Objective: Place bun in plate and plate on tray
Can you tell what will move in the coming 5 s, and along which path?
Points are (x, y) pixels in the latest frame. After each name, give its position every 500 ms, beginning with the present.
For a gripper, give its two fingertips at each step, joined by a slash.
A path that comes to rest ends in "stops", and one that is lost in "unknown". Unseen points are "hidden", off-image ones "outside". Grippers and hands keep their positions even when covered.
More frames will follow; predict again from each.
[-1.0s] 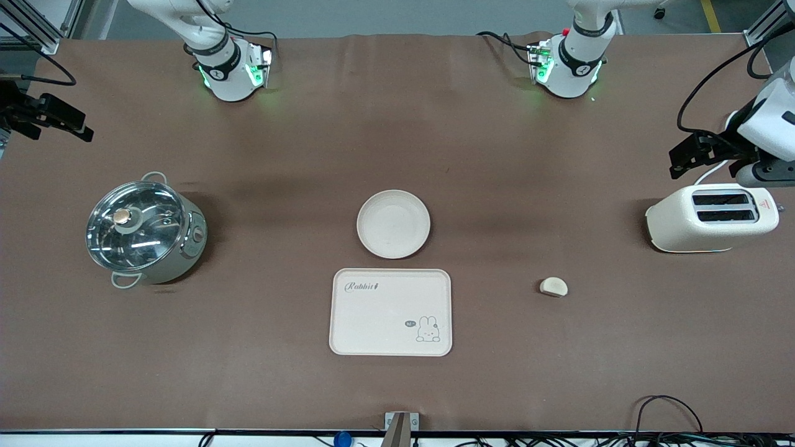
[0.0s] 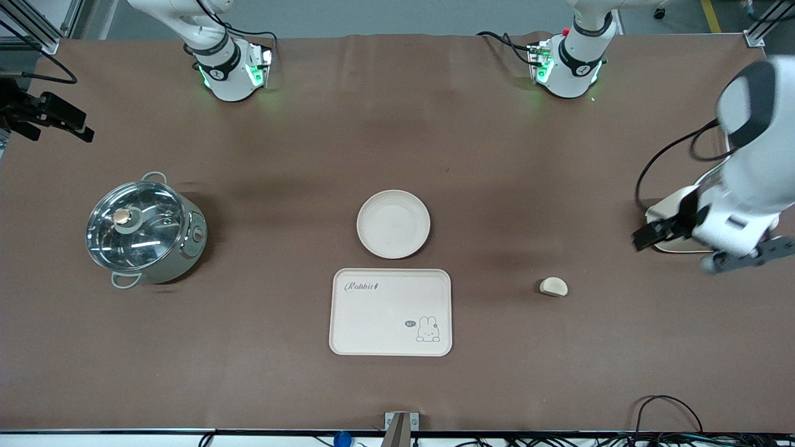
small cream bun: (554, 287) (554, 287) (553, 286) (530, 279) (508, 271) (435, 241) hidden hidden (400, 219) stops
robot's left gripper: (639, 247)/(682, 236) (556, 297)/(582, 275) (549, 300)/(569, 276) (548, 297)/(561, 281) (516, 284)/(522, 276) (430, 245)/(438, 237) (395, 223)/(406, 214) (393, 238)/(418, 217) (490, 246)/(526, 225) (646, 218)/(697, 206) (693, 177)/(748, 168)
robot's right gripper: (41, 136)/(90, 138) (40, 138)/(90, 139) (39, 139)/(88, 140) (37, 142)/(86, 144) (28, 151)/(77, 153) (109, 186)/(147, 187) (217, 197)/(249, 203) (269, 203)/(299, 212) (301, 201)/(330, 212) (328, 201)/(357, 210) (343, 216)/(367, 222)

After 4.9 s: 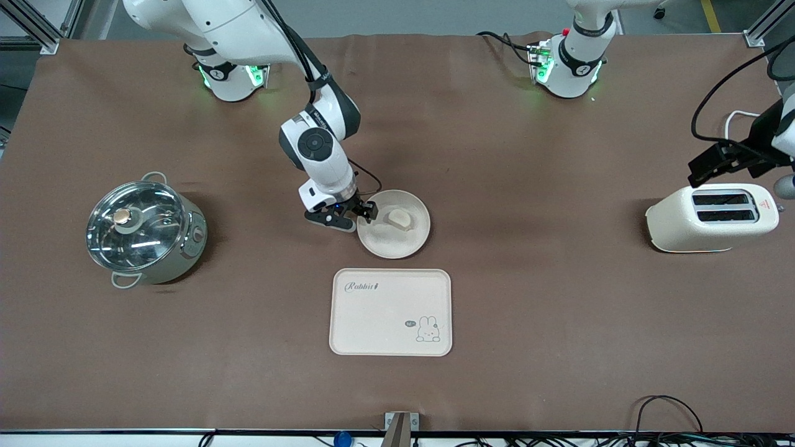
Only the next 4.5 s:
small cream bun: (400, 219) (396, 220) (396, 228) (387, 266) (385, 306) (394, 307) stops
round cream plate: (394, 223) (390, 225) (389, 232) (378, 270) (375, 309) (385, 311) stops
robot's left gripper: (694, 183)/(749, 173) (687, 153)/(742, 144) (682, 153)/(735, 145) (681, 152)/(735, 146) (678, 153)/(732, 146) (673, 154)/(725, 148) (673, 154)/(725, 148) (671, 154)/(723, 148) (664, 153)/(717, 148) (661, 151)/(714, 147)
robot's right gripper: (343, 214)/(368, 220) (353, 222)/(358, 223) (355, 225)/(357, 226) (341, 256)/(343, 257) (339, 298)/(341, 298) (351, 294)/(352, 295) (343, 292)/(364, 301) (286, 272)/(319, 287) (172, 240)/(211, 255) (31, 165)/(82, 177)

